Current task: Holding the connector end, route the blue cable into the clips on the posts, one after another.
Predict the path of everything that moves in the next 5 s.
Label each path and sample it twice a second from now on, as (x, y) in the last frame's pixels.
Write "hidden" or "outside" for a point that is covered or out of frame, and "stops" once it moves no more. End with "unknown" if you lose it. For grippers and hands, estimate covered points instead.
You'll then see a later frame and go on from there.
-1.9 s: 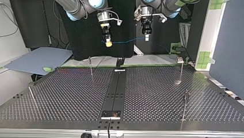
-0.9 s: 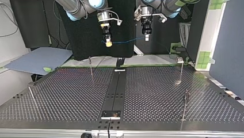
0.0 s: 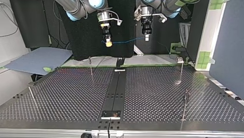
robot's right gripper: (109, 44) (109, 44) (109, 44) (109, 44) (109, 44) (109, 44) (110, 41) (111, 39) (111, 39) (110, 40) (112, 46)

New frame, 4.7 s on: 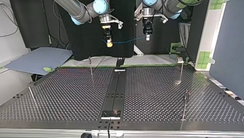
blue cable: (142, 38) (146, 43) (150, 48) (156, 54) (164, 58) (170, 60) (174, 63) (178, 69) (181, 73) (182, 76) (183, 78)
robot's left gripper: (148, 39) (150, 41) (154, 52) (163, 63) (179, 70) (183, 69) (191, 72) (202, 84) (200, 90) (202, 94) (207, 100)
robot's right gripper: (110, 44) (114, 49) (119, 55) (122, 62) (128, 67) (138, 73) (144, 77) (146, 81) (149, 85) (149, 87) (148, 89)

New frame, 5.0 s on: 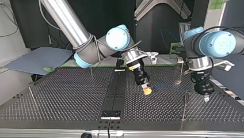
blue cable: (183, 78) (181, 80) (179, 84) (178, 86) (177, 87) (177, 88) (176, 85) (174, 82) (174, 80) (174, 79) (174, 78)
robot's left gripper: (207, 100) (202, 102) (201, 108) (199, 114) (200, 115) (200, 116) (199, 110) (193, 102) (191, 90) (198, 90) (200, 86)
robot's right gripper: (148, 89) (144, 92) (140, 95) (139, 100) (132, 103) (131, 103) (130, 103) stops

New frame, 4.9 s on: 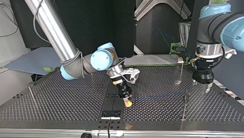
robot's left gripper: (202, 87) (194, 84) (187, 84) (187, 87) (188, 90) (187, 89) (182, 88) (172, 87) (169, 93) (171, 97) (173, 98)
robot's right gripper: (129, 101) (129, 100) (128, 99) (130, 101) (132, 101) (132, 101) (132, 101) (134, 101) (138, 100) stops

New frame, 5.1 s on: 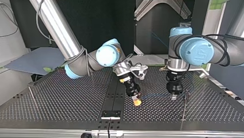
blue cable: (174, 76) (174, 76) (173, 75) (171, 75) (169, 74) (168, 72) (167, 71) (167, 71) (166, 71) (165, 70) (163, 69)
robot's left gripper: (174, 98) (174, 98) (166, 94) (154, 87) (149, 82) (147, 80) (143, 75) (141, 71) (134, 66) (129, 63) (123, 59)
robot's right gripper: (138, 100) (138, 99) (135, 94) (130, 88) (124, 81) (123, 74) (119, 68) (117, 65) (115, 61) (111, 58) (106, 53)

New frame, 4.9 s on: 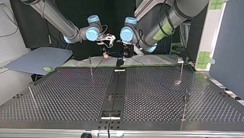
blue cable: (163, 69) (161, 67) (157, 66) (155, 67) (152, 67) (149, 67) (148, 68) (148, 68) (148, 68) (148, 71) (148, 72)
robot's left gripper: (124, 60) (119, 55) (114, 51) (111, 50) (106, 46) (101, 51) (99, 51) (96, 50) (97, 51) (97, 53) (97, 54)
robot's right gripper: (107, 54) (102, 51) (96, 49) (92, 47) (87, 46) (81, 49) (76, 49) (77, 48) (77, 49) (76, 50) (76, 53)

